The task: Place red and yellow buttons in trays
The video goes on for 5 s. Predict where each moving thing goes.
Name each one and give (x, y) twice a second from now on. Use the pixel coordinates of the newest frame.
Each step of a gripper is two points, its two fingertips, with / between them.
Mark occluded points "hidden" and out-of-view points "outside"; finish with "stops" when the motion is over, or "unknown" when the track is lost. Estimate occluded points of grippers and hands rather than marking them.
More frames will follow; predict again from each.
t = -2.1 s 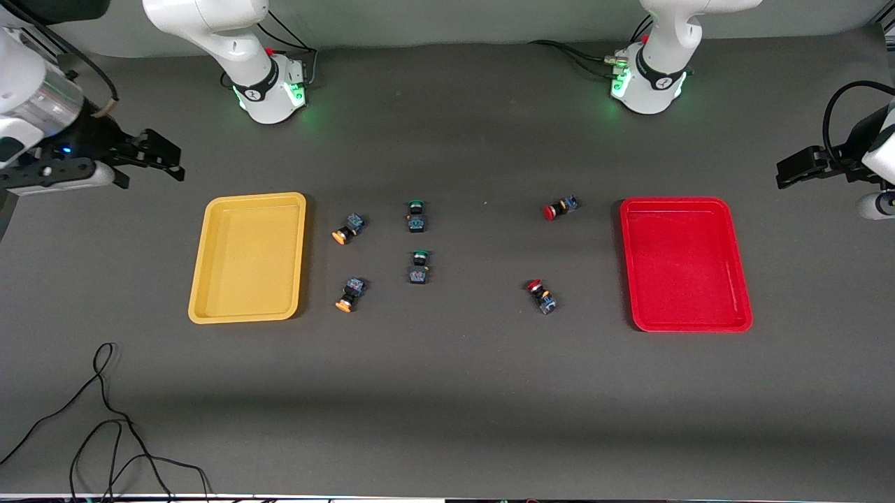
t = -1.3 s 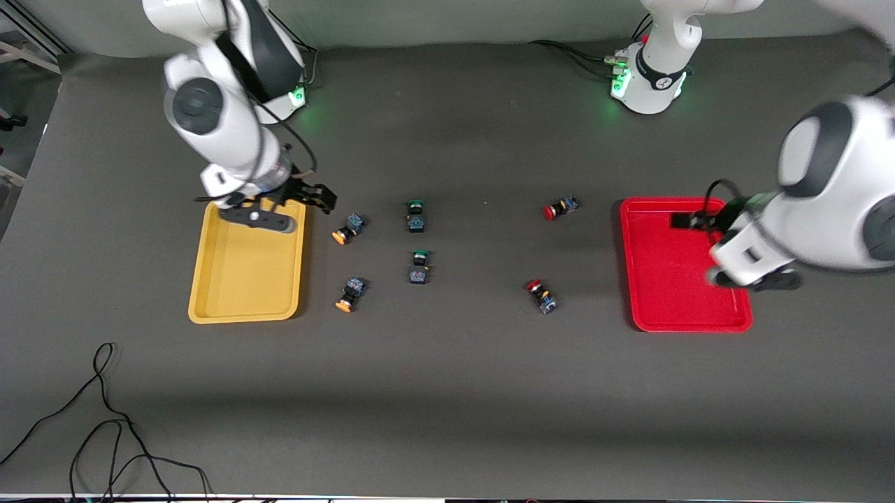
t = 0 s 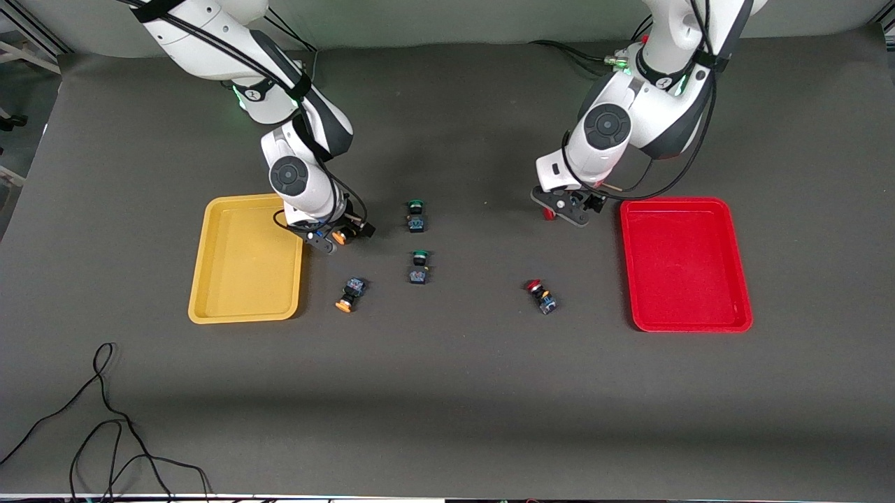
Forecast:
yellow push button: (348, 229) (348, 229) (345, 230) (334, 227) (296, 221) (259, 221) (250, 225) stops
red push button: (561, 208) (561, 208) (561, 209) (569, 212) (601, 207) (619, 206) (625, 205) (736, 200) (756, 209) (727, 224) (696, 236)
robot's left gripper: (550, 190)/(583, 208) (554, 195)/(582, 215) (549, 199)/(575, 219) (558, 207)/(568, 215) (581, 202)/(592, 210) (581, 202)/(592, 210) (602, 192)/(614, 200) (691, 197)/(706, 205) (757, 192)/(774, 200) (736, 207)/(751, 215) (679, 243)/(693, 248)
robot's right gripper: (341, 215)/(368, 231) (342, 218)/(366, 233) (347, 224)/(359, 231) (339, 220)/(351, 227) (278, 215)/(291, 223) (244, 216)/(256, 222) (248, 220)/(265, 229) (232, 222)/(262, 237) (240, 242)/(274, 256) (321, 266)/(351, 284) (338, 278)/(362, 293)

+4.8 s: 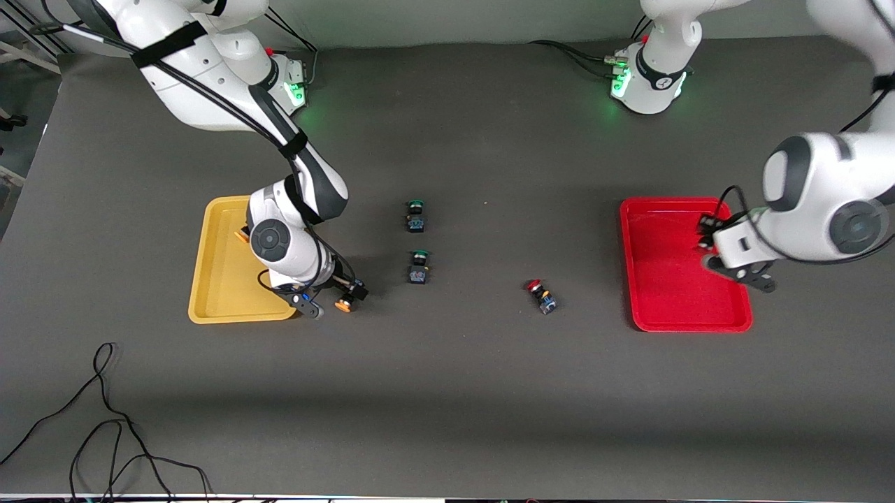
yellow push button: (351, 295) (351, 295) (353, 296) (350, 294) (329, 291) (305, 288) (283, 284) (262, 279) stops
red push button: (708, 233) (674, 240) (649, 243) hidden hidden hidden hidden (643, 243) hidden (643, 243) (643, 243)
red push button: (541, 295) (541, 295) (541, 295) (541, 295) (541, 295) (542, 295) (542, 295) (543, 294) (599, 261) (698, 257) (685, 263)
robot's left gripper: (700, 232)/(714, 238) (655, 242)/(668, 245) (656, 233)/(694, 243) (578, 251)/(623, 249) (539, 292)/(577, 280) (536, 299)/(571, 286) (532, 302)/(563, 290) (539, 298)/(551, 293) (598, 257)/(612, 253) (701, 257)/(716, 256) (680, 258)/(699, 257)
robot's right gripper: (333, 275)/(360, 292) (344, 282)/(359, 292) (337, 278)/(364, 296) (343, 282)/(361, 295) (341, 285)/(351, 291) (274, 275)/(285, 281) (257, 273)/(268, 277) (247, 270)/(273, 282) (218, 261)/(254, 270) (151, 170)/(196, 170) (112, 151)/(159, 148)

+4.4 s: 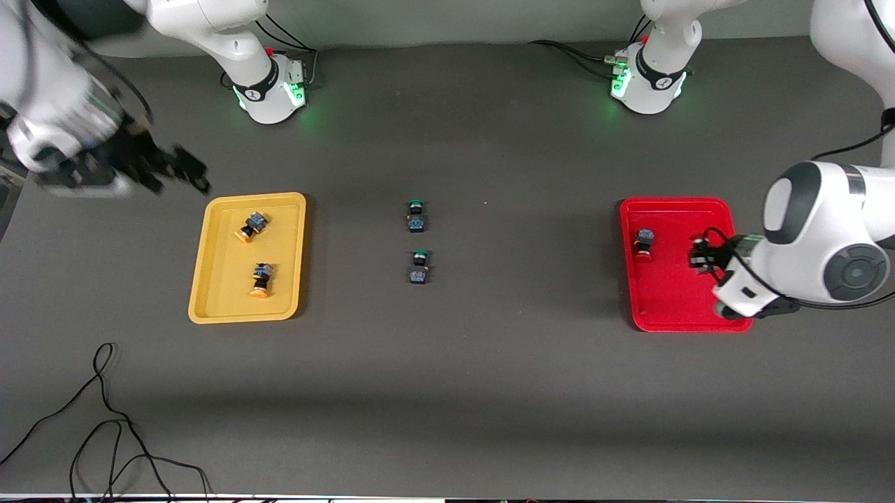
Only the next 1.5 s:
red push button: (701, 256) (688, 262) stops
robot's left gripper: (694, 253)/(709, 251) (683, 259)/(697, 258) (692, 256)/(733, 252) (747, 226)/(805, 222)
robot's right gripper: (165, 192)/(209, 193) (117, 150)/(164, 147) (115, 143)/(164, 138) (100, 141)/(153, 137)

